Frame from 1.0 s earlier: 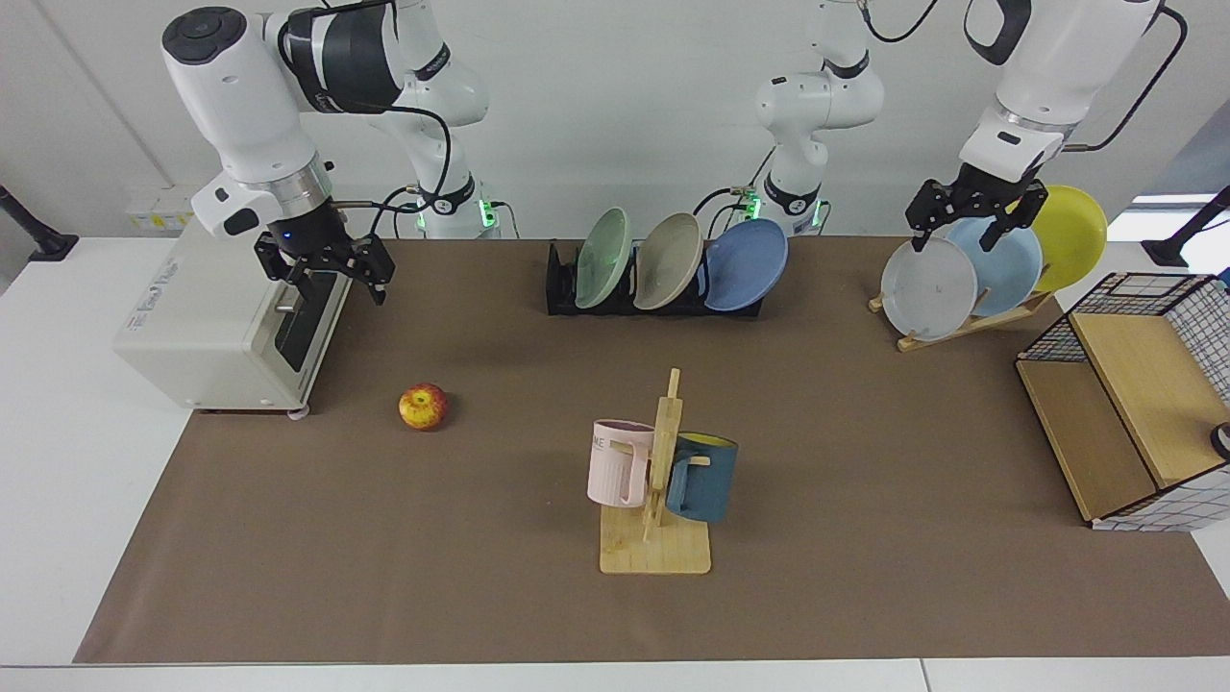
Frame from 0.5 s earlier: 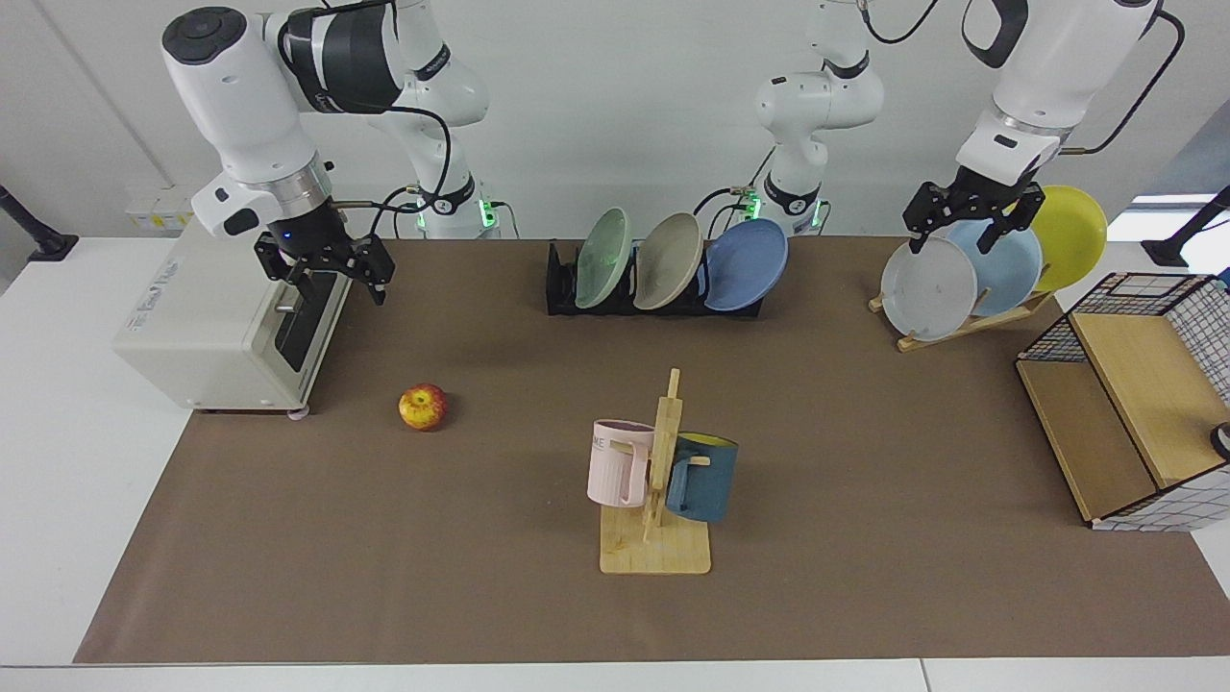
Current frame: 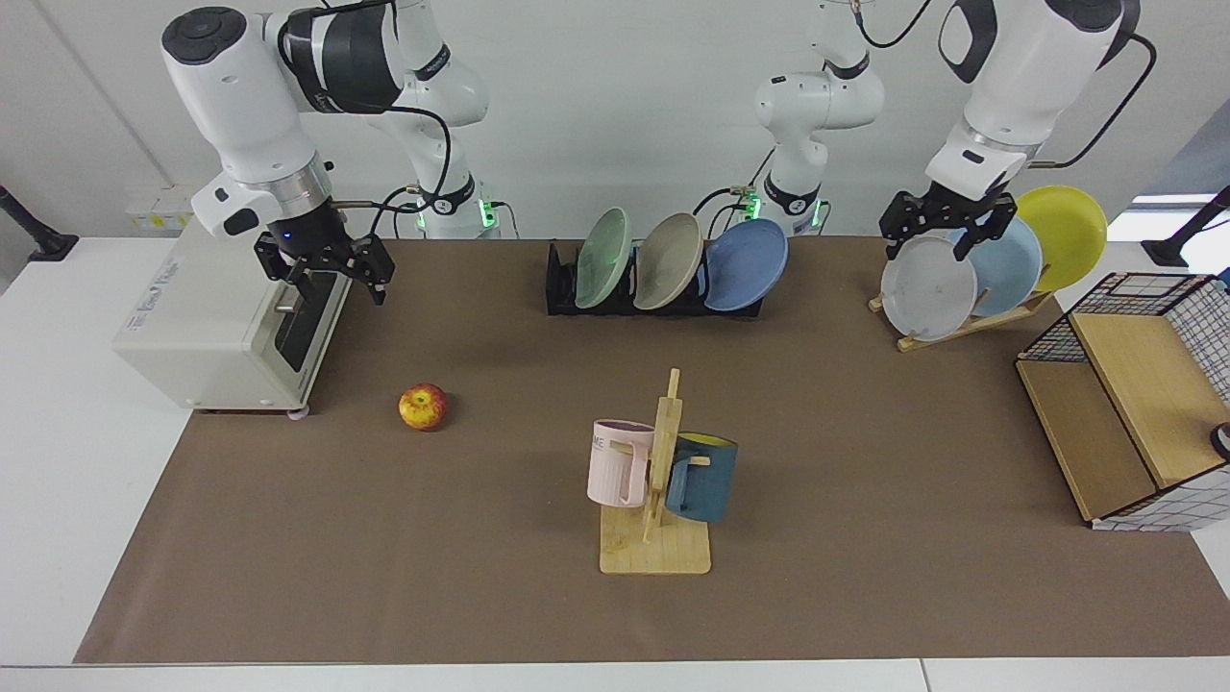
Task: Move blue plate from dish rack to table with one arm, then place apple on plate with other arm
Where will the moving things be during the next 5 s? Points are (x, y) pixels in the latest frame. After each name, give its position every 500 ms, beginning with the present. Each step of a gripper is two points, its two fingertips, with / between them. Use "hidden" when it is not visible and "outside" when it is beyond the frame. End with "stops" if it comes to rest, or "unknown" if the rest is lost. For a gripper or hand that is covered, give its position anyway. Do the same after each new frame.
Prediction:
blue plate: (744, 265) (744, 265) (744, 265) (744, 265) (746, 269) (763, 276) (775, 300) (743, 343) (677, 363) (652, 376) (653, 379)
red and yellow apple: (423, 406) (423, 406) (423, 406) (423, 406) (423, 406) (423, 406) (423, 406) (421, 405) (412, 401) (397, 358) (407, 322)
robot's left gripper: (892, 258)/(955, 258) (788, 260)/(847, 254) (769, 266)/(822, 260) (763, 276)/(811, 271) (785, 274)/(792, 274) (802, 261)/(806, 261) (847, 287)/(851, 287) (804, 333)/(807, 332) (716, 366)/(719, 366) (702, 373)/(705, 372) (702, 376)/(745, 374)
robot's right gripper: (316, 300)/(381, 302) (316, 300)/(381, 302) (316, 300)/(381, 302) (316, 300)/(381, 302) (326, 312)/(390, 313) (374, 384)/(432, 383) (392, 408)/(446, 408) (405, 416)/(453, 415) (404, 419)/(446, 418) (379, 377)/(425, 377) (380, 328)/(429, 328)

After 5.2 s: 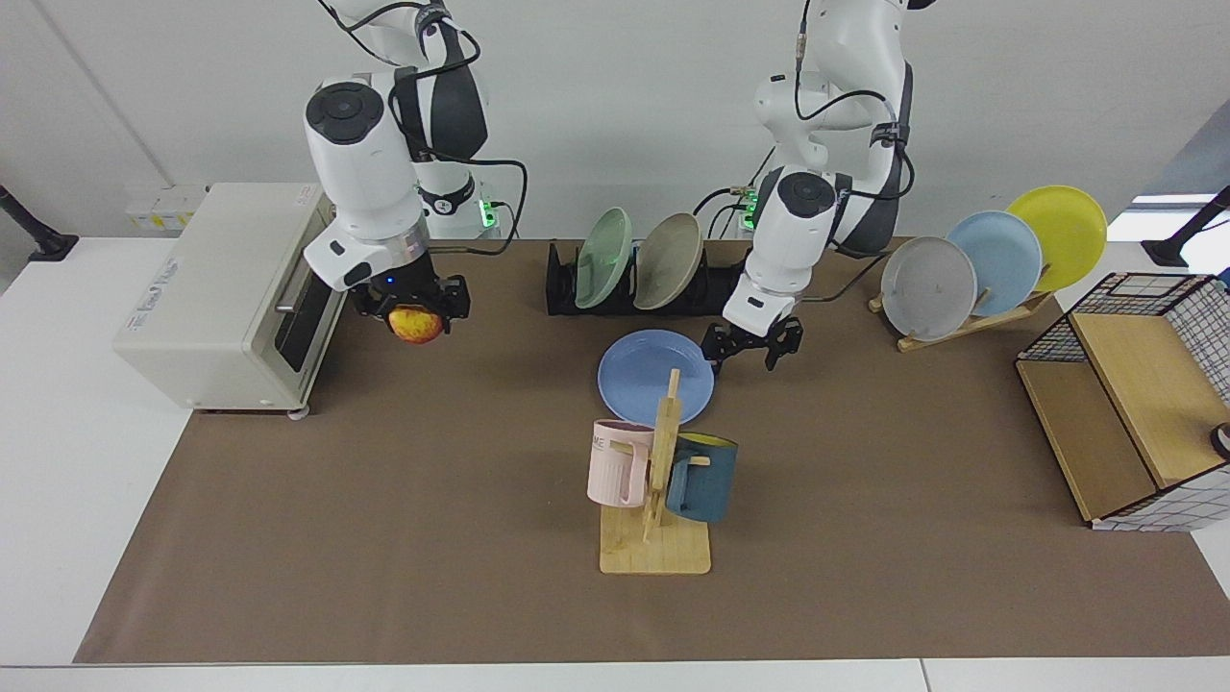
red and yellow apple: (415, 319) (517, 316) (595, 334) (647, 359) (656, 370) stops
robot's left gripper: (717, 373)/(767, 368) (823, 318)/(882, 312) (896, 274)/(957, 271) (897, 275)/(958, 274) (893, 277)/(953, 277) (891, 279)/(953, 278) (907, 255)/(971, 254) stops
robot's right gripper: (401, 330)/(450, 331) (499, 324)/(546, 328) (577, 344)/(621, 349) (631, 366)/(671, 373) (638, 378)/(676, 384) (625, 374)/(675, 383) (531, 375)/(588, 385) (352, 389)/(415, 392) (325, 331)/(390, 332) (323, 311)/(388, 312) (325, 309)/(389, 313)

